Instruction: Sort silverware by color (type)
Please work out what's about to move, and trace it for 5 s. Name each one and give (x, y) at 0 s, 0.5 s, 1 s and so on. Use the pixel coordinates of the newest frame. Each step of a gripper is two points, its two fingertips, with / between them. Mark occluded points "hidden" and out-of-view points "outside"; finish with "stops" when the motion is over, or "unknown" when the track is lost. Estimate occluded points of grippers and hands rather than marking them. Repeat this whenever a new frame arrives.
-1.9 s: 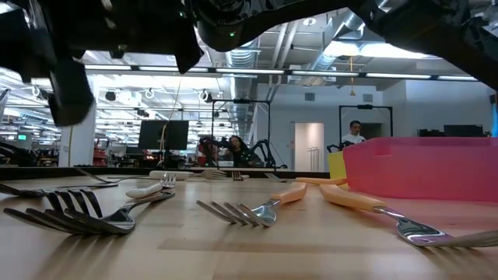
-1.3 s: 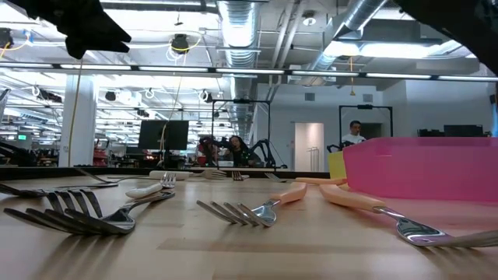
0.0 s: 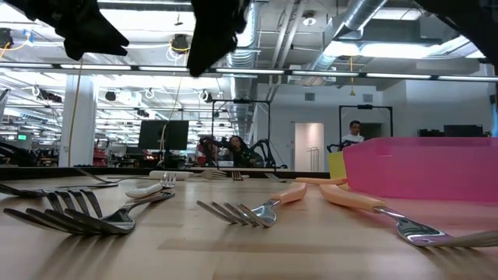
white-handled fork: (153, 187) (153, 187) (153, 187) (153, 187) (153, 187) (153, 187) (153, 187) (146, 187) (140, 186) stops
dark all-metal fork: (101, 215) (101, 215) (101, 215) (101, 215) (101, 215) (101, 215) (101, 215) (97, 215) (92, 216) stops
robot's right gripper: (191, 72)/(194, 79) (175, 150)/(165, 144) (137, 145)/(117, 132) (143, 162)/(121, 150) (150, 164)/(126, 152) (155, 173)/(130, 161) (156, 185)/(132, 174) (156, 194)/(134, 183) (145, 190)/(129, 181) (131, 168)/(119, 163) (123, 151)/(110, 146)

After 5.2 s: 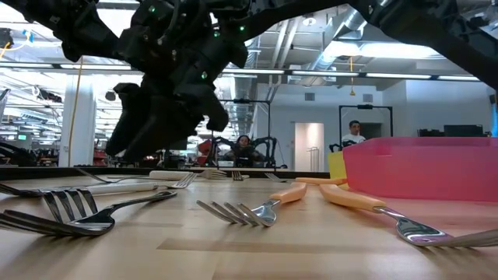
white-handled fork: (137, 186) (137, 186) (145, 186) (148, 182) (157, 185) (157, 186) (157, 186) (158, 186) (159, 186) (165, 184) (173, 181)
robot's right gripper: (127, 163)/(110, 156) (129, 196)/(113, 187) (136, 197)/(131, 195) (138, 179)/(136, 178) (140, 162)/(140, 162) (147, 170)/(137, 168) (138, 173)/(129, 170) (144, 197)/(138, 193) (150, 205)/(148, 203) (154, 168)/(153, 168) (171, 151)/(167, 151)

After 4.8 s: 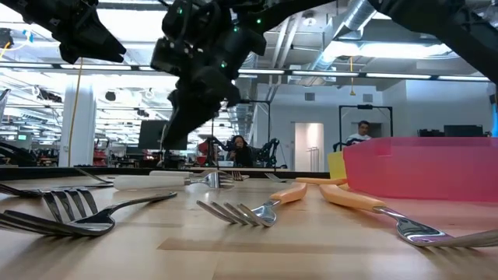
white-handled fork: (173, 181) (173, 181) (173, 181) (173, 177) (175, 165) (179, 152) (201, 131) (243, 100) (299, 89) (333, 107) (363, 123)
robot's right gripper: (164, 144)/(164, 144) (177, 156)/(170, 155) (196, 190)/(189, 186) (195, 188)/(195, 188) (200, 186)/(200, 186) (194, 155)/(194, 154) (215, 141)/(214, 141) (253, 100)/(253, 100) (315, 90)/(315, 91) (351, 117)/(351, 117) (369, 125)/(369, 125)

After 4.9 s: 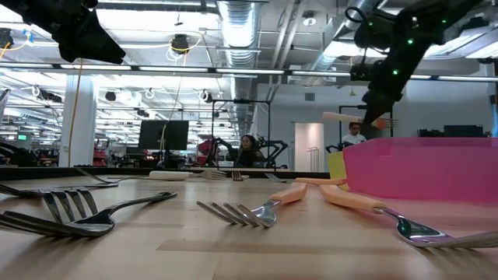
white-handled fork: (360, 121) (375, 133) (384, 145) (384, 153) (384, 157) (384, 160) (384, 165) (384, 170) (384, 174) stops
robot's right gripper: (364, 125)/(364, 124) (381, 132)/(381, 132) (389, 147)/(389, 146) (391, 161)/(392, 161) (396, 168)/(397, 168) (397, 165)/(397, 165) (400, 166)/(400, 166) (408, 183)/(408, 183) (405, 180)/(407, 179) (404, 178)/(405, 178) (398, 172)/(402, 170)

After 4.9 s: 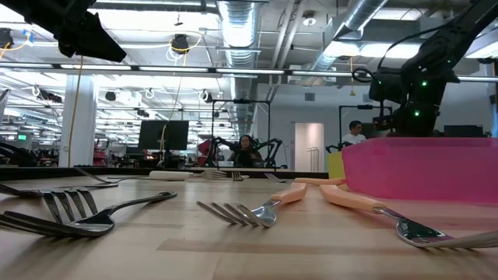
dark all-metal fork: (90, 216) (90, 216) (90, 216) (90, 216) (90, 216) (90, 216) (90, 216) (90, 216) (90, 216) (99, 213) (112, 209)
all-metal fork: (66, 200) (66, 200) (66, 200) (66, 200) (66, 200) (66, 200) (66, 200) (66, 200) (66, 200) (60, 199) (55, 197)
robot's right gripper: (401, 177)/(405, 175) (358, 128)/(363, 128) (304, 85)/(310, 89) (280, 119)/(286, 122) (228, 114)/(217, 117) (161, 131)/(137, 125) (162, 170)/(133, 159) (153, 168)/(123, 156) (160, 234)/(127, 220) (179, 234)/(167, 231) (180, 234)/(177, 233)

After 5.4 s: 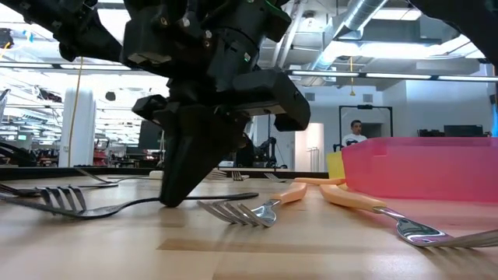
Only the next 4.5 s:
dark all-metal fork: (127, 205) (154, 180) (169, 157) (183, 135) (198, 117) (213, 98) (247, 97) (287, 102) (327, 106) (377, 115)
robot's right gripper: (184, 208)/(183, 208) (192, 178)/(191, 178) (191, 147)/(190, 147) (194, 144)/(194, 144) (208, 149)/(208, 149) (217, 109)/(217, 109) (232, 95)/(232, 95) (267, 94)/(267, 95) (319, 108)/(318, 108) (371, 119)/(371, 120)

